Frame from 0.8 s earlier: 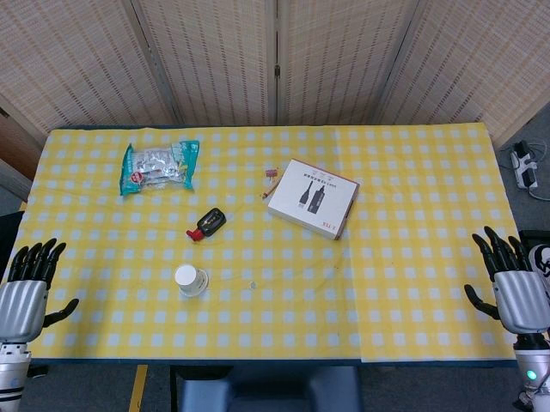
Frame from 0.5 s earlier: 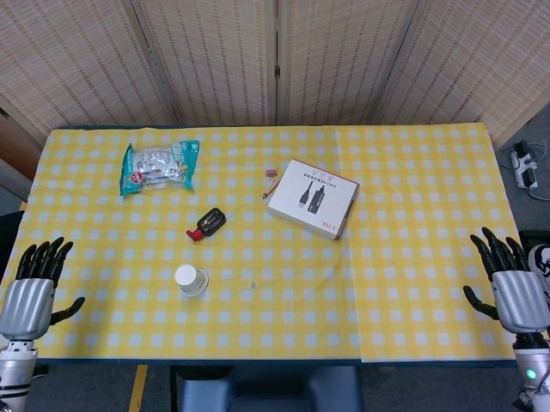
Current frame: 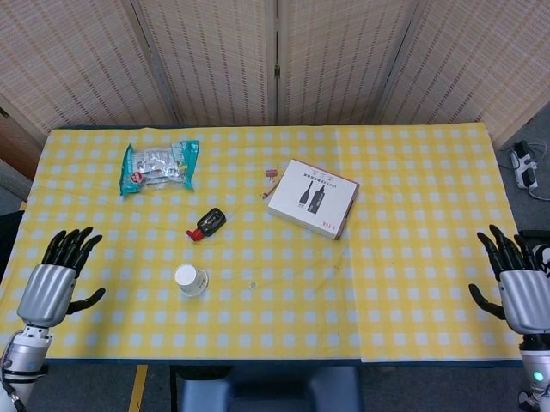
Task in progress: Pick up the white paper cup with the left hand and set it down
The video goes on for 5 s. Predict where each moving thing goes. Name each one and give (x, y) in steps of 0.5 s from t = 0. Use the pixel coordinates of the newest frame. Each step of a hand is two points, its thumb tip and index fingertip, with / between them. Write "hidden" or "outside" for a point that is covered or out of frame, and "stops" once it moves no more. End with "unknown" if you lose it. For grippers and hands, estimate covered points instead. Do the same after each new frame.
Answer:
white paper cup: (191, 280) (191, 280) (191, 280) (191, 280) (191, 279) (192, 278) (191, 270) (182, 268) (184, 266) (163, 263) (144, 263)
white paper cup: (192, 282) (192, 282) (192, 282) (192, 282) (192, 281) (194, 280) (194, 272) (185, 270) (191, 272) stops
left robot hand: (104, 290)/(101, 237) (151, 297)/(171, 251) (171, 294)/(192, 259) (180, 291)/(199, 262) (180, 287)/(196, 263) (181, 285)/(196, 264) (177, 278)/(190, 253) (170, 276)/(184, 253) (173, 274)/(184, 250) (152, 273)/(162, 248) (134, 273)/(143, 248)
right robot hand: (471, 285)/(479, 233) (481, 281)/(492, 227) (482, 280)/(492, 227) (483, 280)/(493, 227) (483, 280)/(493, 227) (483, 280)/(493, 227) (485, 281)/(496, 227) (484, 281)/(495, 227) (484, 279)/(495, 227) stops

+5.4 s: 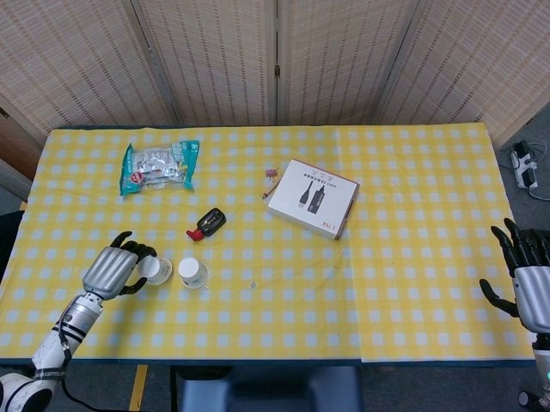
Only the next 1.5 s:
left robot hand: (145, 279)/(156, 255) (155, 281)/(164, 257) (154, 278)/(168, 243) (112, 260)/(115, 220)

